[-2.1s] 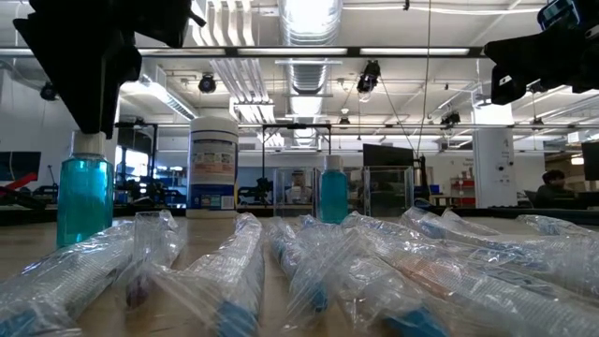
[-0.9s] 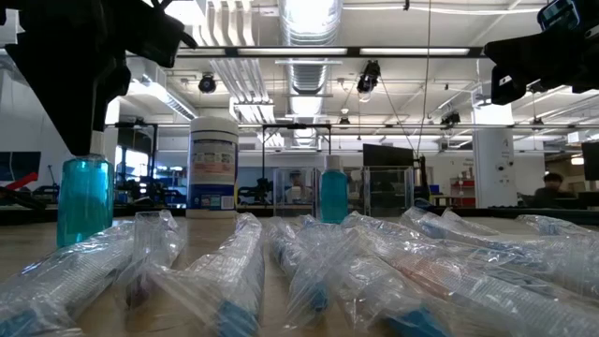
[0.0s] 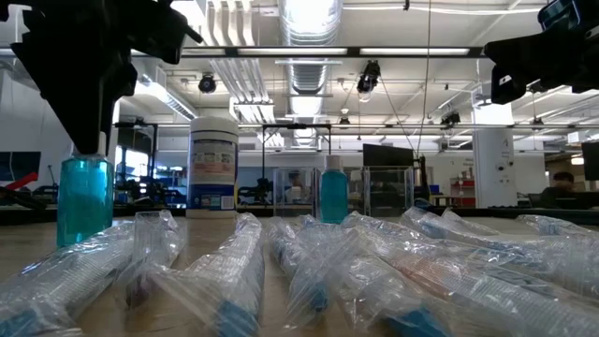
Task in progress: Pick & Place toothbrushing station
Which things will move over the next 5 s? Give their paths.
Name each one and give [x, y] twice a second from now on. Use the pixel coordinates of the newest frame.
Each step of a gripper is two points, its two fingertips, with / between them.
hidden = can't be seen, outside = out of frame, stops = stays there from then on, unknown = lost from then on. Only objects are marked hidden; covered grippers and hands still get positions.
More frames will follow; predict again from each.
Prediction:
blue mouthwash bottle: [85, 194] [84, 194] [166, 90] [156, 49] [158, 43] [160, 84] [182, 69] [235, 44] [282, 60] [316, 95] [351, 130]
robot's left gripper: [103, 155]/[94, 150] [96, 154]/[89, 151] [165, 55]/[159, 49] [147, 2]/outside [144, 28]/[133, 17] [139, 76]/[129, 66] [158, 66]/[152, 55] [219, 11]/[219, 1] [299, 28]/[301, 22] [337, 87]/[339, 84] [339, 109]/[341, 107]

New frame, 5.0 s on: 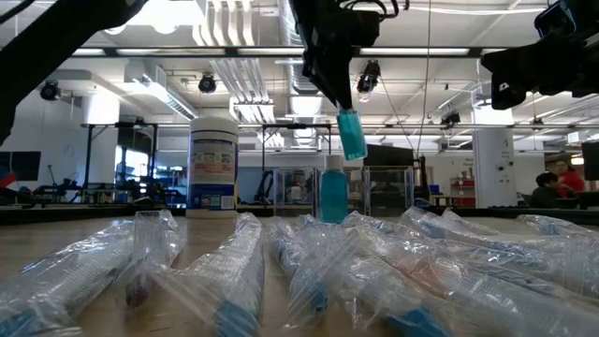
blue mouthwash bottle: [351, 130] [352, 138] [352, 147] [353, 156] [355, 168] [357, 176] [358, 179] [360, 182] [362, 188] stops
robot's left gripper: [339, 109]/[341, 107] [339, 111]/[342, 108] [340, 126]/[343, 124] [339, 131]/[344, 129] [340, 146]/[344, 145] [339, 154]/[341, 154] [345, 157]/[347, 157] [347, 159]/[351, 158] [343, 154]/[348, 152] [333, 105]/[336, 99] outside

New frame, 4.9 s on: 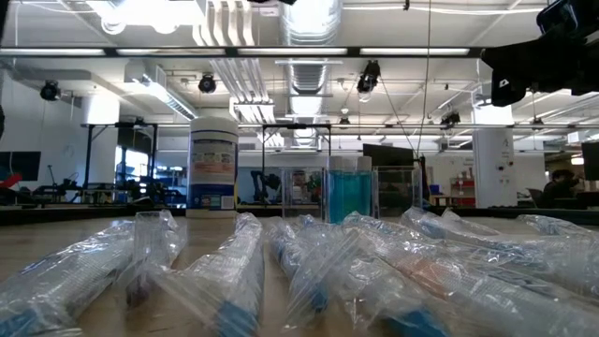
robot's left gripper: outside [185, 20]/[185, 19] [148, 60]/[148, 60] [150, 78]/[150, 77] [149, 86]/[149, 85] [135, 89]/[135, 88] [127, 93]/[125, 92] [123, 93]/[122, 92] stops
robot's right gripper: [483, 55]/[483, 56] [483, 55]/[483, 56] [483, 53]/[483, 54] [480, 19]/[480, 20] [520, 31]/[519, 31] outside outside outside stops

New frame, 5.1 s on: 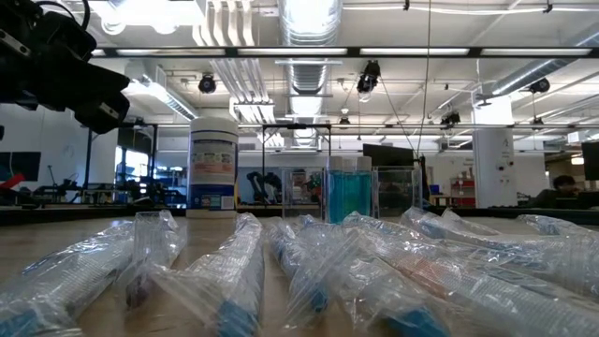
blue mouthwash bottle: hidden hidden hidden hidden hidden hidden hidden hidden [562, 17] [434, 10] [366, 51]
robot's right gripper: outside outside outside outside outside outside outside outside outside outside [374, 26]/[375, 31]

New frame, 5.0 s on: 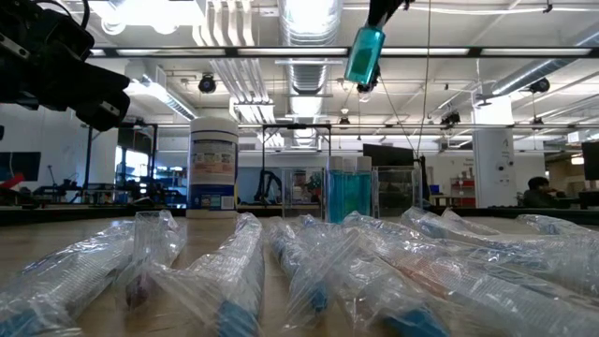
blue mouthwash bottle: [363, 189] [363, 189] [363, 189] [366, 189] [369, 189] [373, 189] stops
blue mouthwash bottle: [366, 51] [359, 90] [356, 118] [360, 141] [364, 164] [368, 177] [370, 187] stops
robot's left gripper: [121, 93]/[119, 92] [121, 94]/[119, 92] [121, 94]/[119, 93] [121, 94]/[119, 93] [121, 94]/[119, 93] [121, 94]/[119, 93] [121, 94]/[119, 93] [121, 94]/[119, 93] [124, 97]/[123, 96] [126, 110]/[125, 110] [142, 132]/[142, 131]
robot's right gripper: [374, 26]/[375, 31] [366, 67]/[363, 70] [360, 94]/[357, 96] [364, 111]/[361, 113] [367, 136]/[364, 137] [370, 151]/[367, 153] [371, 151]/[366, 154] [358, 83]/[355, 90] [339, 39]/[339, 41] [374, 102]/[374, 102] [408, 152]/[408, 153]

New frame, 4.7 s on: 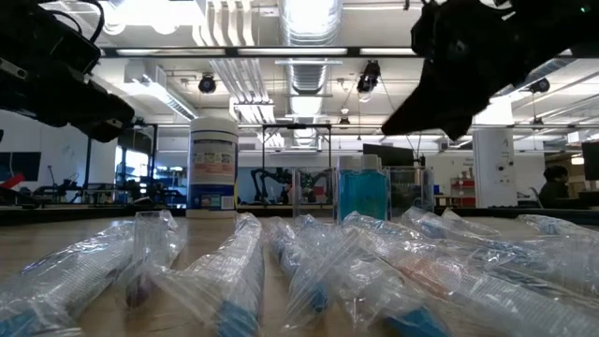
blue mouthwash bottle: [375, 189] [375, 189] [375, 189] [375, 189] [375, 189] [375, 189] [371, 189] [358, 189] stops
blue mouthwash bottle: [346, 191] [346, 191] [346, 191] [346, 191] [346, 191] [346, 191] [342, 191] [330, 191] stops
blue mouthwash bottle: [370, 190] [370, 190] [370, 190] [370, 190] [370, 190] [370, 190] [366, 190] [353, 190] stops
clear acrylic organizer: [363, 195] [363, 195] [363, 195] [363, 195] [363, 195] [363, 195] [358, 195] [346, 195] stops
robot's left gripper: [119, 124]/[118, 124] [155, 134]/[155, 134] [206, 169]/[207, 169] [246, 184]/[246, 184] [271, 186]/[271, 186] [271, 187]/[271, 187] [271, 187]/[272, 187] [272, 187]/[272, 187] [254, 180]/[254, 180] [205, 156]/[205, 156] [197, 154]/[197, 154]
robot's right gripper: [382, 130]/[382, 130] [419, 160]/[419, 160] [452, 169]/[452, 169] [457, 173]/[457, 173] [454, 182]/[454, 182] [441, 193]/[442, 193] [422, 191]/[422, 191] [410, 189]/[410, 189] [424, 192]/[424, 192] [439, 178]/[439, 178] [422, 171]/[422, 171]

